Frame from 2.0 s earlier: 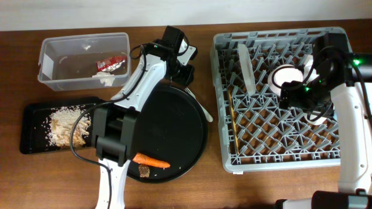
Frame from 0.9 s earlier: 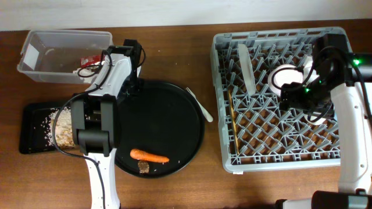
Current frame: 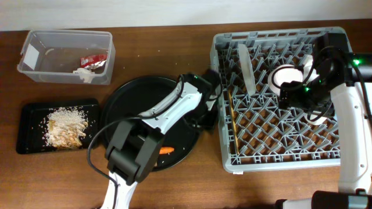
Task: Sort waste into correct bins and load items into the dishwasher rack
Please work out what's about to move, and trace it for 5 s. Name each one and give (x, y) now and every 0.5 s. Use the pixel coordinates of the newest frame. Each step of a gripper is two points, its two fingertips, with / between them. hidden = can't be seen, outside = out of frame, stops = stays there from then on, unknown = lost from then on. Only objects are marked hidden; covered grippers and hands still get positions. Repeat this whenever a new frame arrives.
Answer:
white plastic fork: hidden (199, 105) (199, 105) (199, 105) (199, 106) (198, 112) (197, 120) (199, 121) (225, 126) (236, 134) (235, 133)
robot's left gripper: (205, 129)/(214, 131) (190, 131)/(199, 133) (109, 106)/(123, 101) (108, 106)/(123, 101) (108, 106)/(123, 101) (108, 106)/(123, 101) (108, 106)/(123, 101) (108, 106)/(123, 101) (108, 107)/(123, 101) (108, 107)/(123, 101) (130, 128)/(152, 119)
robot's right gripper: (279, 106)/(309, 111) (279, 106)/(309, 112) (191, 98)/(209, 83) (195, 112)/(207, 101) (202, 115)/(207, 110) (206, 117)/(207, 117) (194, 104)/(202, 104) (197, 110)/(204, 111) (224, 97)/(229, 96) (229, 114)/(242, 111) (276, 115)/(298, 118)

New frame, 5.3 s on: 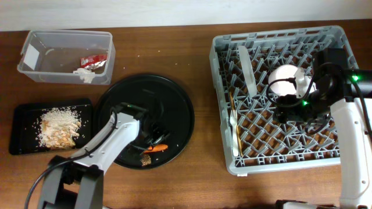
orange carrot: (148, 149) (146, 140) (146, 130) (133, 124) (67, 137) (63, 140) stops
brown food scrap: (145, 159) (141, 150) (141, 146) (141, 143) (141, 143) (141, 143) (141, 143) (141, 142) hidden hidden hidden
round black tray: (144, 121) (146, 113) (149, 110) stops
robot's left gripper: (143, 157)/(164, 139) (127, 149)/(146, 132) (137, 139)/(147, 130) (132, 122)/(139, 118) (51, 139)/(54, 132) (71, 139)/(80, 124) (133, 142)/(151, 139) (104, 119)/(111, 116) (71, 146)/(79, 137) (101, 133)/(132, 127) (91, 143)/(124, 139)
robot's right gripper: (274, 118)/(296, 120) (274, 118)/(296, 120) (274, 118)/(296, 121) (274, 118)/(296, 121) (274, 118)/(296, 121) (274, 118)/(296, 121) (274, 118)/(296, 121) (274, 118)/(296, 121) (274, 118)/(296, 121) (261, 116)/(289, 118) (275, 132)/(308, 135)

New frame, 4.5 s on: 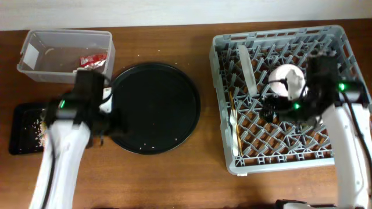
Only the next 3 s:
robot's left gripper: (101, 133)/(132, 127) (91, 143)/(124, 139) (91, 143)/(125, 139) (91, 143)/(125, 140) (90, 145)/(123, 141) (100, 133)/(131, 133) (100, 133)/(131, 133)
robot's right gripper: (261, 116)/(289, 118) (275, 132)/(308, 135) (268, 126)/(301, 122) (259, 128)/(289, 124) stops

